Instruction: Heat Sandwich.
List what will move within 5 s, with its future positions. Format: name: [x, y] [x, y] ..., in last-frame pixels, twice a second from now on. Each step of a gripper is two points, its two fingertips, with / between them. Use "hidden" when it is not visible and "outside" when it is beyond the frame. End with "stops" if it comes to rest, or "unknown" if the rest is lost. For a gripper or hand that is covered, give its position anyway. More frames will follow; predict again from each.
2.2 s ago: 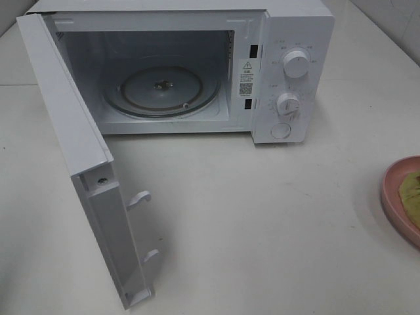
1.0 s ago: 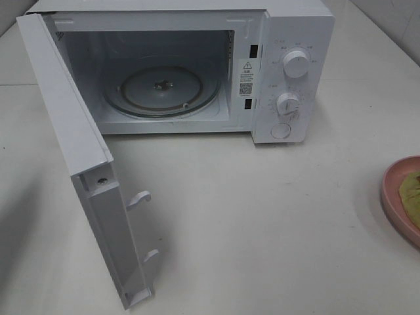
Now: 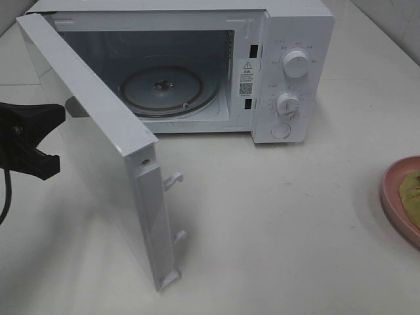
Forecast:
white microwave door: [98, 140] [120, 127] [135, 116] [144, 107] [149, 99] [151, 94] [152, 89] [152, 85] [152, 83] stops
black robot gripper: [63, 108]/[64, 117] [101, 109]/[103, 119] [136, 105]/[137, 115] [167, 97]/[168, 107] [191, 85]/[191, 95] [209, 78]/[208, 88] [220, 72]/[219, 82] [237, 65]/[236, 74] [248, 62]/[246, 72] [252, 61]/[250, 70] [250, 60]/[248, 70]

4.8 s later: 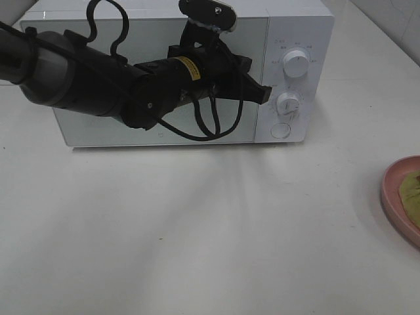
black robot gripper: [251, 60]/[249, 70] [250, 60]/[248, 70] [248, 75]/[245, 84] [223, 135]/[225, 140] [182, 226]/[194, 220] [98, 235]/[107, 230] [31, 222]/[39, 217] outside outside outside outside

